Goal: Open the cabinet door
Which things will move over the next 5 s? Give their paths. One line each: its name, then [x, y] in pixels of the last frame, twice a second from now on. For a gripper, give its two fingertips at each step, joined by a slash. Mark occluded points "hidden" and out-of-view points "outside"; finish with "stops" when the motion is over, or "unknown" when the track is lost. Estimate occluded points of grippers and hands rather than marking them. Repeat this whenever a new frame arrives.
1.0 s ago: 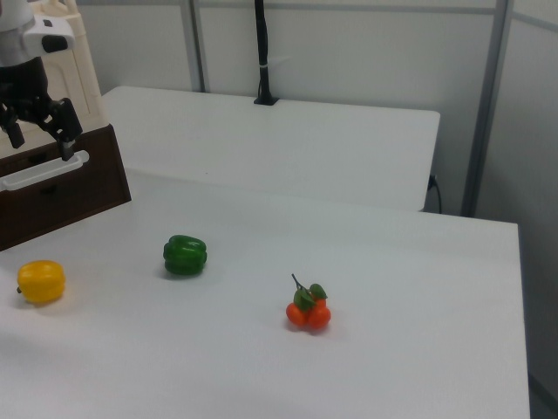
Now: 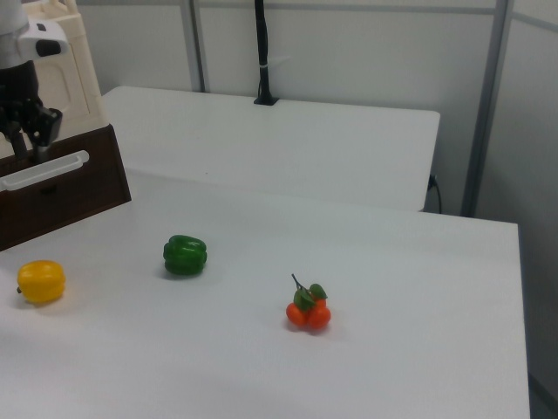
cream cabinet door: [24, 101] [24, 101] [24, 101] [24, 101] [24, 101] [24, 101] [24, 101] [24, 102] [24, 106] [42, 106] [67, 104]
gripper: [45, 161]/[24, 155] outside outside outside outside outside outside outside outside outside [44, 134]/[44, 134]

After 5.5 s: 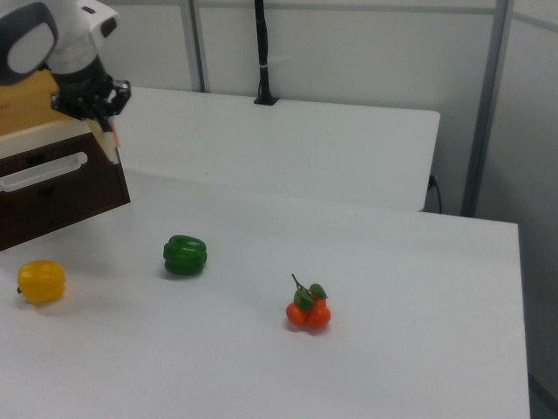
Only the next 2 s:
cream cabinet door: [92, 102] [102, 97] stops
gripper: [111, 128]/[108, 129] [155, 152]/[115, 155] [112, 160]/[57, 150] [47, 156]/[4, 139] [55, 147]/[10, 134]

